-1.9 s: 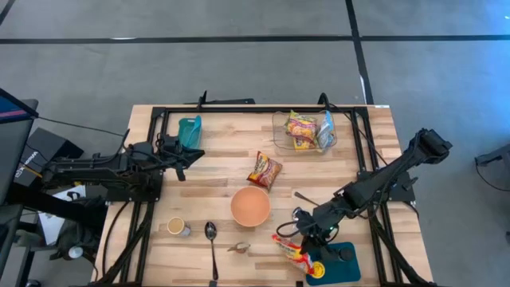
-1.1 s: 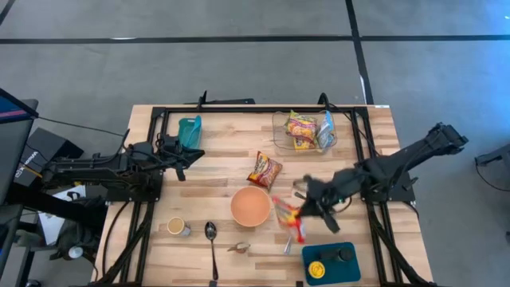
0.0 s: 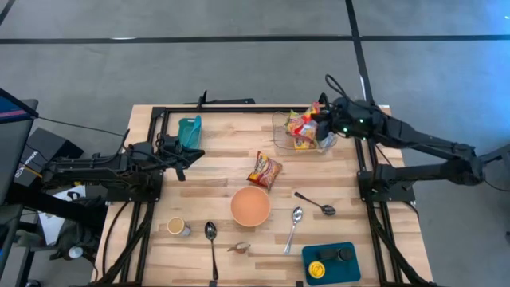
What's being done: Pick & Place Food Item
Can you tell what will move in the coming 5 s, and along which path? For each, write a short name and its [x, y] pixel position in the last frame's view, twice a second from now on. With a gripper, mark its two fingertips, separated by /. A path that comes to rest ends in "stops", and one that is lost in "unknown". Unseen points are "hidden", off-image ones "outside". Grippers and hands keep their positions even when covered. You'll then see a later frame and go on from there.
red and yellow snack bag: [307, 121] [306, 125] [304, 129] [304, 130] [304, 128] [299, 129] [294, 130] [293, 132] [290, 135] stops
robot's right gripper: [311, 114]/[311, 114] [320, 119]/[320, 119] [315, 125]/[315, 125] [318, 121]/[318, 121] [320, 118]/[320, 118] [312, 120]/[312, 120] [306, 120]/[308, 118] [298, 121]/[302, 118] [307, 125]/[311, 123] [309, 129]/[312, 128] [311, 131]/[312, 130]

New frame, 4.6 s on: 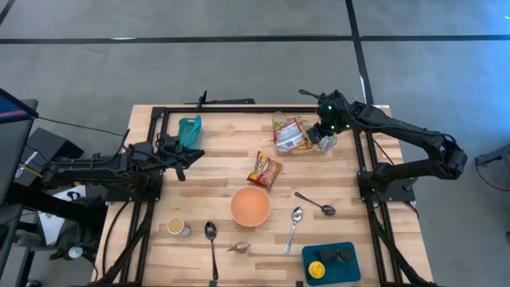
robot's left gripper: [205, 152]/[205, 152] [205, 152]/[205, 152] [205, 152]/[205, 152] [205, 152]/[205, 152] [200, 142]/[200, 143] [193, 135]/[193, 136] [215, 146]/[215, 146] [240, 165]/[240, 165] [247, 172]/[247, 172] [247, 174]/[247, 174] [245, 173]/[249, 176]
robot's right gripper: [310, 132]/[311, 131] [312, 130]/[313, 130] [315, 132]/[315, 132] [311, 136]/[311, 136] [308, 157]/[308, 157] [308, 177]/[308, 177] [307, 169]/[307, 169] [307, 167]/[307, 167] stops

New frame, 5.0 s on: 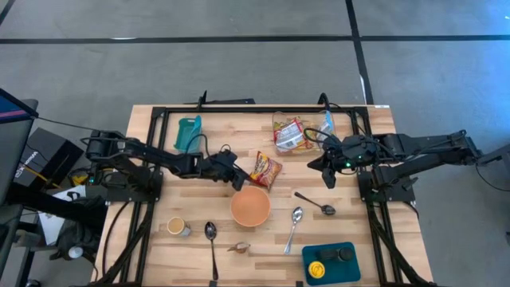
dark red chip bag: [265, 171] [265, 171] [265, 171] [265, 171] [265, 171] [265, 169] [253, 163] [249, 167] [248, 175] [251, 165] [254, 155]
robot's left gripper: [245, 173]/[249, 176] [244, 171]/[249, 174] [248, 177]/[252, 180] [249, 177]/[252, 179] [250, 178]/[251, 178] [251, 176]/[251, 176] [250, 158]/[250, 158] [245, 152]/[245, 152] [245, 167]/[245, 167] [245, 140]/[245, 140] [247, 143]/[247, 143]
robot's right gripper: [308, 165]/[308, 165] [308, 165]/[308, 165] [308, 165]/[308, 165] [308, 165]/[308, 165] [308, 165]/[308, 165] [308, 165]/[308, 165] [308, 165]/[308, 165] [308, 165]/[308, 165] [308, 162]/[308, 162] [308, 162]/[308, 162] [303, 153]/[303, 153]

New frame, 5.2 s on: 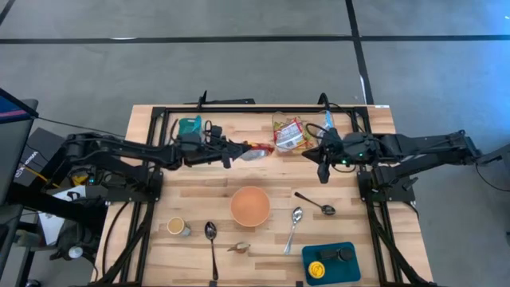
dark red chip bag: [256, 151] [263, 154] [269, 158] [269, 162] [269, 162] [270, 163] [272, 164] stops
robot's left gripper: [252, 146]/[252, 146] [263, 150]/[263, 150] [267, 152]/[267, 152] [268, 156]/[268, 156] [268, 155]/[268, 155] [268, 156]/[268, 156] [272, 156]/[272, 156] stops
robot's right gripper: [302, 153]/[302, 153] [293, 155]/[294, 155] [293, 156]/[293, 156] [287, 158]/[287, 157] [286, 165]/[288, 152] [286, 166]/[288, 152] [286, 170]/[288, 156] [286, 170]/[287, 159] [288, 167]/[288, 163] stops

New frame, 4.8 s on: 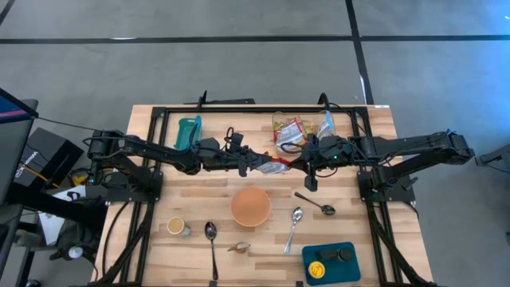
dark red chip bag: [274, 165] [276, 164] [278, 165] [279, 165] [280, 164] [285, 150] [299, 117] [311, 99] [318, 104] [315, 109] [314, 117]
robot's left gripper: [272, 158]/[272, 158] [271, 160]/[272, 162] [270, 162]/[271, 164] [262, 161]/[264, 164] [253, 157]/[253, 164] stops
robot's right gripper: [288, 165]/[288, 165] [288, 165]/[288, 165] [290, 165]/[290, 165] [290, 165]/[290, 165] [290, 165]/[290, 165] [291, 150]/[291, 150] [300, 111]/[300, 111] [322, 103]/[322, 103] [322, 106]/[322, 106] [319, 112]/[319, 112] [319, 118]/[319, 118]

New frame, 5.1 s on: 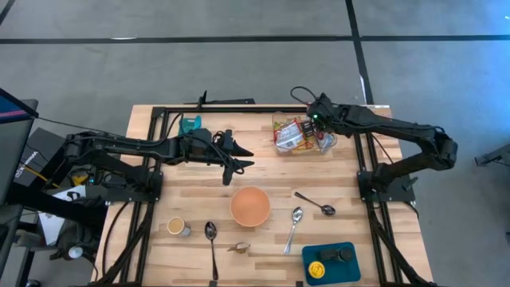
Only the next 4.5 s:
robot's right gripper: [318, 120]/[318, 120] [312, 125]/[312, 125] [310, 127]/[312, 126] [299, 133]/[304, 129] [296, 137]/[301, 133] [298, 134]/[301, 131] [302, 149]/[302, 149] [298, 146]/[298, 146] [290, 159]/[290, 159] [297, 166]/[297, 166]

